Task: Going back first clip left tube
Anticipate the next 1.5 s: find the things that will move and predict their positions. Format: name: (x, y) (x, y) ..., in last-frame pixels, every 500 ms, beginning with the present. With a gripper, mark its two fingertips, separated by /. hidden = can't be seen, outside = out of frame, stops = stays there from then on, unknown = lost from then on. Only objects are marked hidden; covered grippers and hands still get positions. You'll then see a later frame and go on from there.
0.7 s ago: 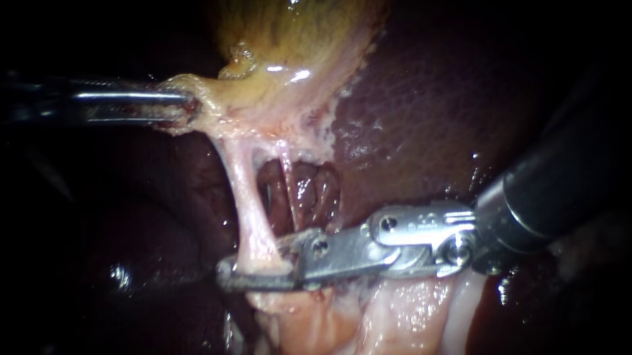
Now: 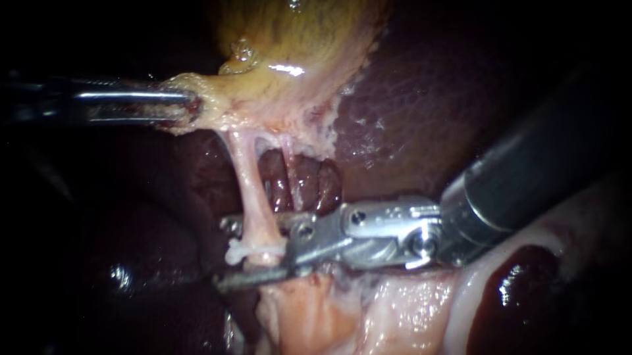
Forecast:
white surgical clip: (254, 250) (261, 244) (267, 247) (271, 249)
yellow-green gallbladder: (286, 63) (286, 63) (294, 62) (299, 61)
thick pale pink duct: (254, 198) (257, 195) (272, 200) (280, 202)
left gripper: (200, 102)/(194, 121) (200, 102)/(194, 121) (233, 105)/(226, 124) (253, 107)/(245, 126)
right gripper: (222, 225)/(216, 284) (311, 182)/(309, 248) (351, 181)/(351, 247) (374, 179)/(376, 247)

